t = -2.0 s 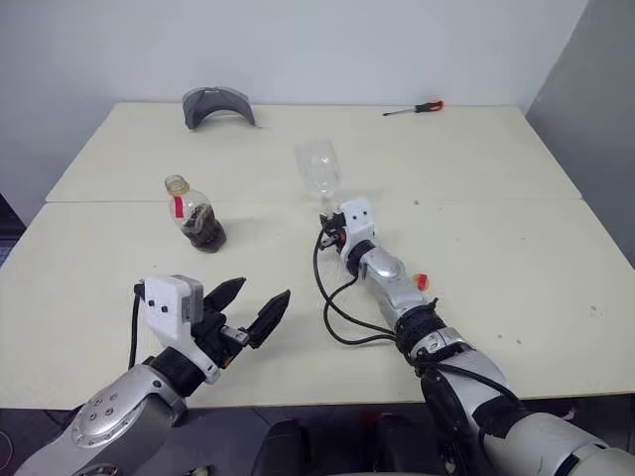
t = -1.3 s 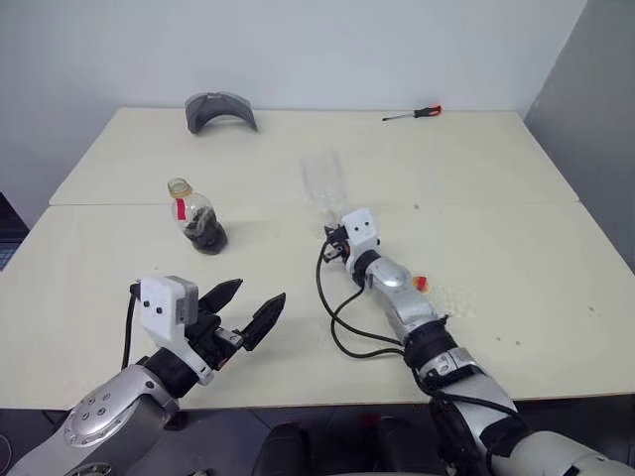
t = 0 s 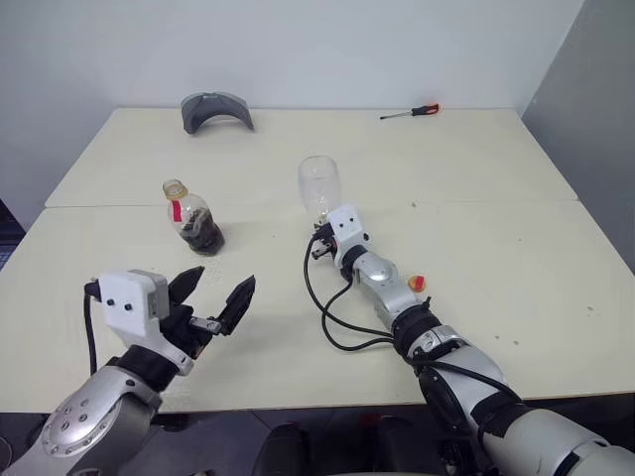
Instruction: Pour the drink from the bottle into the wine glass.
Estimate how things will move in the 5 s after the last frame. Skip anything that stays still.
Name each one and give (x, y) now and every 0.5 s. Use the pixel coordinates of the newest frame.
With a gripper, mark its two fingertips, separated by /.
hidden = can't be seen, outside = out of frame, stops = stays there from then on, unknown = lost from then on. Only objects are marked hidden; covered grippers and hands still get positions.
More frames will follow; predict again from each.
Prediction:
left gripper: (204, 267)/(254, 276) (215, 254)/(264, 265) (224, 240)/(274, 249) (234, 240)/(281, 249) (189, 276)/(239, 274) (163, 264)/(216, 263) (154, 241)/(206, 245) (157, 225)/(208, 230) (161, 216)/(211, 223) (177, 207)/(224, 210) (187, 201)/(230, 204)
right gripper: (316, 225)/(326, 220) (308, 228)/(331, 217) (292, 228)/(337, 211) (327, 247)/(357, 225) (362, 300)/(385, 262) (355, 291)/(377, 252) (347, 288)/(368, 245) (343, 289)/(360, 242) (340, 277)/(360, 234) stops

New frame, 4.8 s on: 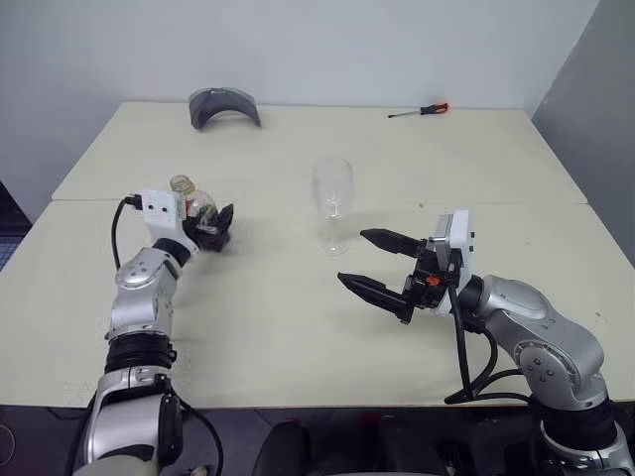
plastic drink bottle: (196, 219) (208, 215) (218, 188) (272, 140) (287, 140) (286, 141) (285, 138) (284, 133) (286, 127) (284, 125) (283, 118)
left gripper: (183, 200)/(233, 204) (195, 201)/(225, 204) (206, 174)/(238, 180) (268, 130)/(295, 146) (285, 125)/(302, 151) (288, 122)/(296, 153) (288, 119)/(290, 151) (290, 116)/(286, 147) (295, 111)/(284, 142) (294, 109)/(281, 139) (294, 103)/(280, 133)
right gripper: (337, 275)/(360, 232) (338, 276)/(361, 234) (343, 234)/(366, 191) (348, 190)/(376, 151) (337, 179)/(366, 142) (333, 181)/(361, 144) (330, 182)/(359, 145) stops

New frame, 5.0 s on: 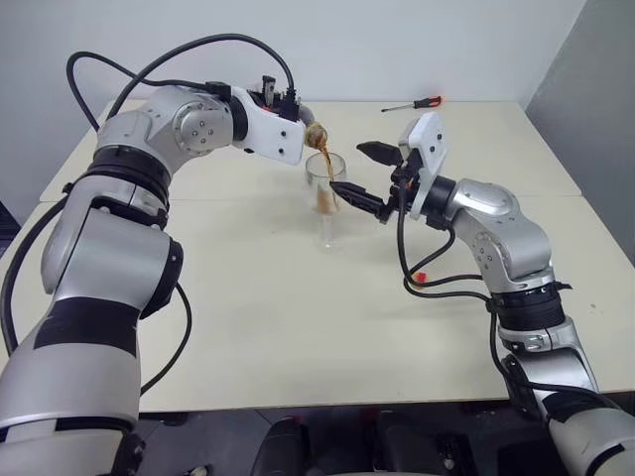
plastic drink bottle: (283, 118) (279, 113) (278, 111) (278, 111) (279, 109) (279, 106) (278, 105) (281, 113) (284, 100) (237, 114) (175, 166)
left gripper: (294, 103)/(280, 133) (291, 99)/(276, 128) (290, 97)/(274, 126) (291, 97)/(274, 126) (292, 96)/(275, 124) (292, 94)/(274, 122) (291, 93)/(273, 120) (289, 97)/(282, 128) (282, 82)/(296, 112) (227, 100)/(257, 117) (157, 155)/(192, 158)
right gripper: (329, 183)/(356, 147) (329, 181)/(356, 145) (328, 181)/(354, 144) (328, 182)/(353, 145) (329, 184)/(352, 145) (329, 184)/(352, 145) (329, 184)/(352, 145) (330, 184)/(353, 146) (329, 187)/(351, 147) (332, 215)/(355, 173) (337, 251)/(365, 211)

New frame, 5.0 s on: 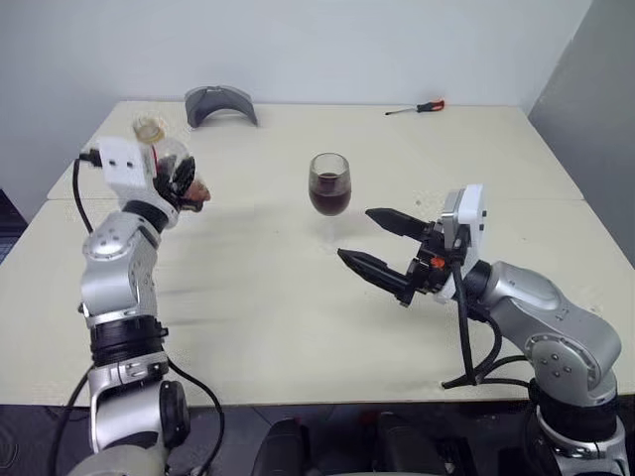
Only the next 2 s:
plastic drink bottle: (175, 166) (195, 211) (198, 210) (195, 211) (201, 211)
left gripper: (157, 155)/(192, 158) (177, 197)/(208, 199) (183, 200)/(216, 202) (173, 201)/(223, 204) (166, 245)/(212, 248)
right gripper: (337, 251)/(365, 211) (336, 244)/(368, 212) (340, 249)/(372, 217) (341, 248)/(373, 216) (364, 260)/(395, 229)

